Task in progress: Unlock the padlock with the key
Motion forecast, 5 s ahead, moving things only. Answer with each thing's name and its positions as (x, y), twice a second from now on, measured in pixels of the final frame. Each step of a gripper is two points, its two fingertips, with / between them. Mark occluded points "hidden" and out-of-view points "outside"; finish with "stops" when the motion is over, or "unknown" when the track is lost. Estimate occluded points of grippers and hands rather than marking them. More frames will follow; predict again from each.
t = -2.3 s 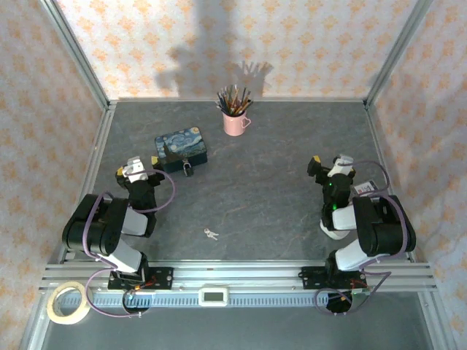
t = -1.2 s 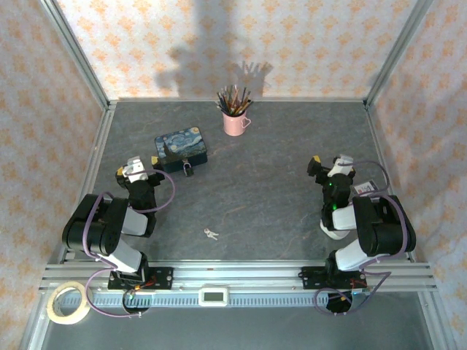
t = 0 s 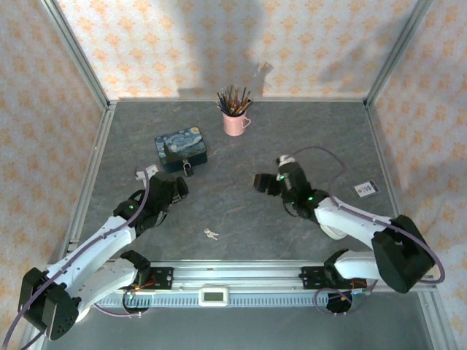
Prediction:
bunch of silver keys: (211, 234) hidden hidden hidden hidden hidden hidden hidden (244, 209) (245, 202) (245, 191)
robot's left gripper: (159, 193)/(179, 183) (156, 202)/(170, 185) (152, 199)/(163, 181) (152, 198)/(162, 181) (168, 189)/(176, 174) (198, 191)/(205, 177) (197, 186)/(203, 171) (196, 186)/(203, 171) (195, 185)/(202, 171) (203, 181)/(210, 168) (228, 186)/(234, 178)
robot's right gripper: (258, 177)/(276, 178) (203, 227)/(216, 220) (206, 229)/(214, 223) (209, 228)/(210, 227) (223, 202)/(223, 202) (231, 187)/(231, 187) (244, 200)/(245, 200) (247, 202)/(258, 201) (252, 203)/(252, 203) (253, 193)/(253, 193) (250, 190)/(250, 190)

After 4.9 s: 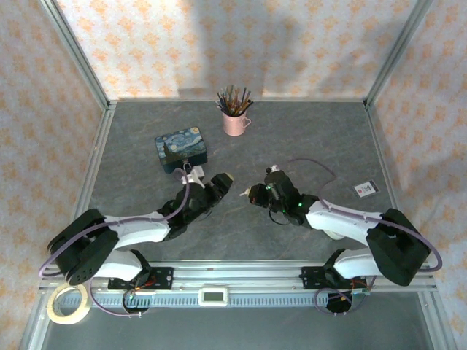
bunch of silver keys: (246, 193) (244, 184) (244, 183) (244, 180) (243, 177) (243, 178) (248, 172) (248, 162) (244, 161) stops
robot's left gripper: (224, 185)/(231, 177) (239, 187)/(243, 182) (242, 180)/(242, 180) (242, 164)/(242, 164) (242, 172)/(242, 172) (243, 173)/(243, 173) (224, 163)/(233, 155) (235, 165)/(239, 154) (242, 160)/(244, 153) (241, 158)/(242, 156) (242, 153)/(242, 153)
robot's right gripper: (251, 192)/(251, 192) (249, 184)/(249, 184) (249, 182)/(251, 184) (258, 163)/(266, 163) (244, 179)/(247, 176) (245, 178)/(245, 178) (255, 167)/(255, 167) (252, 163)/(252, 163) (247, 166)/(247, 166) (248, 167)/(248, 167) (248, 166)/(256, 160)

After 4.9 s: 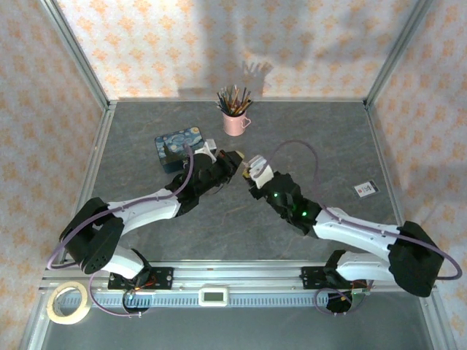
bunch of silver keys: (244, 163) (241, 160) (239, 161) (240, 163) (240, 169) (242, 171) (252, 173) stops
robot's left gripper: (242, 155)/(242, 155) (238, 147)/(238, 147) (239, 149)/(239, 149) (240, 149)/(240, 149) (238, 152)/(239, 152) (188, 145)/(197, 137) (176, 169)/(189, 161) (178, 177)/(189, 172) (182, 173)/(191, 169) (183, 169)/(192, 166) (192, 161)/(193, 160)
robot's right gripper: (247, 169)/(254, 164) (253, 154)/(262, 151) (244, 161)/(247, 159) (242, 162)/(243, 161) (242, 164)/(242, 164) (245, 171)/(245, 171) (257, 173)/(257, 173) stops

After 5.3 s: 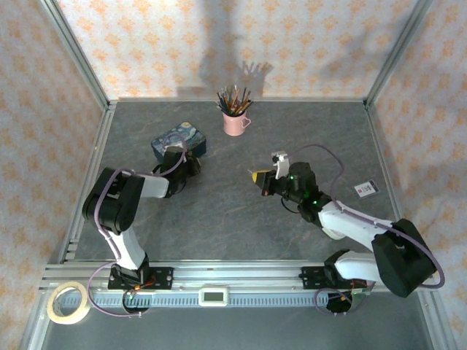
blue Starry Night tin box: (179, 145) (186, 150) (194, 155) (201, 159) (203, 159) (203, 159) (203, 159) (204, 160) (205, 161) (208, 162) (209, 161)
bunch of silver keys: (252, 174) (243, 179) (233, 184) (225, 189) (224, 187) (225, 187) (225, 187) (225, 187) (224, 186) (224, 185) (223, 183)
robot's left gripper: (195, 162)/(196, 162) (204, 172)/(204, 172) (215, 175)/(215, 174) (216, 177)/(217, 176) (218, 177)/(218, 176) (218, 178)/(218, 177) (218, 178)/(219, 177) (218, 179)/(219, 178) (217, 178)/(218, 178) (219, 178)/(220, 177) (221, 176)/(221, 175)
robot's right gripper: (255, 174)/(255, 174) (242, 186)/(242, 186) (230, 189)/(230, 189) (226, 188)/(226, 188) (226, 186)/(226, 186) (227, 187)/(227, 187) (227, 186)/(227, 186) (227, 186)/(227, 186) (224, 184)/(224, 184) (225, 183)/(225, 183) (225, 180)/(225, 180)

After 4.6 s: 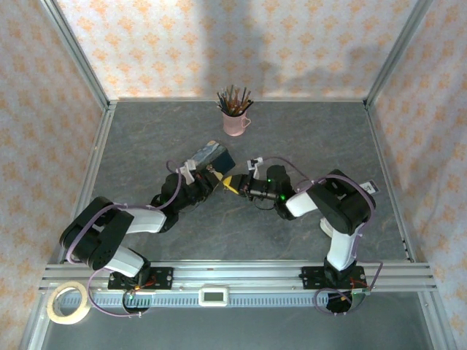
blue Starry Night tin box: (209, 162) (209, 161) (213, 161) (212, 165) (215, 167) (225, 166) (229, 168) (229, 168) (229, 167) stops
small black padlock: (215, 174) (215, 174) (215, 171) (215, 173) (218, 180) (229, 185) (232, 187) hidden hidden hidden (234, 187)
bunch of silver keys: (223, 184) (223, 182) (223, 179) (223, 180) (227, 188) (236, 194) (239, 196) hidden hidden hidden (236, 200)
robot's left gripper: (221, 178)/(221, 177) (220, 176)/(221, 176) (221, 171)/(221, 171) (220, 173)/(220, 173) (223, 181)/(223, 181) (232, 185)/(232, 185) (228, 191)/(234, 186) (187, 181)/(196, 171) (178, 182)/(187, 171) (179, 184)/(188, 174) (180, 186)/(189, 175)
robot's right gripper: (225, 182)/(225, 182) (225, 180)/(225, 180) (225, 175)/(225, 175) (224, 177)/(224, 177) (239, 174)/(240, 178) (261, 172)/(266, 175) (253, 180)/(262, 181) (221, 193)/(232, 188) (226, 195)/(237, 188) (228, 194)/(233, 190) (233, 192)/(235, 191)

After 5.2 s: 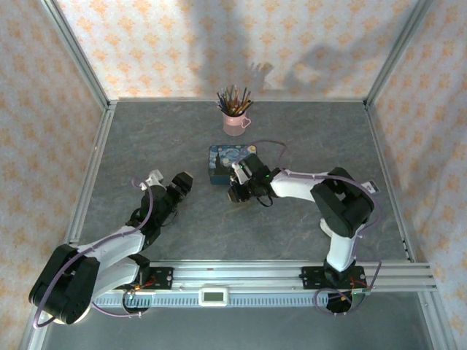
blue Starry Night tin box: (233, 165) (233, 165) (233, 165) (233, 165) (233, 163) (232, 159) (229, 155) stops
small black padlock: (234, 187) (235, 187) (235, 187) (235, 187) (235, 186) (232, 182) (227, 179) stops
bunch of silver keys: (236, 200) hidden hidden hidden hidden (235, 196) (233, 193) (229, 193) stops
robot's left gripper: (180, 185)/(189, 175) (180, 184)/(188, 173) (182, 185)/(190, 175) (183, 186)/(191, 175) (183, 185)/(191, 174) (182, 184)/(190, 173) (191, 186)/(197, 179) (211, 179)/(216, 174) (218, 177)/(220, 174) (222, 173)/(222, 173) (222, 173)/(222, 173)
robot's right gripper: (232, 195)/(239, 192) (235, 181)/(248, 177) (234, 196)/(245, 193) (235, 196)/(240, 194) (238, 196)/(239, 195) (239, 188)/(239, 188) (230, 184)/(230, 184) (227, 186)/(227, 186) (226, 186)/(226, 186) (226, 186)/(229, 184) (236, 166)/(250, 163)

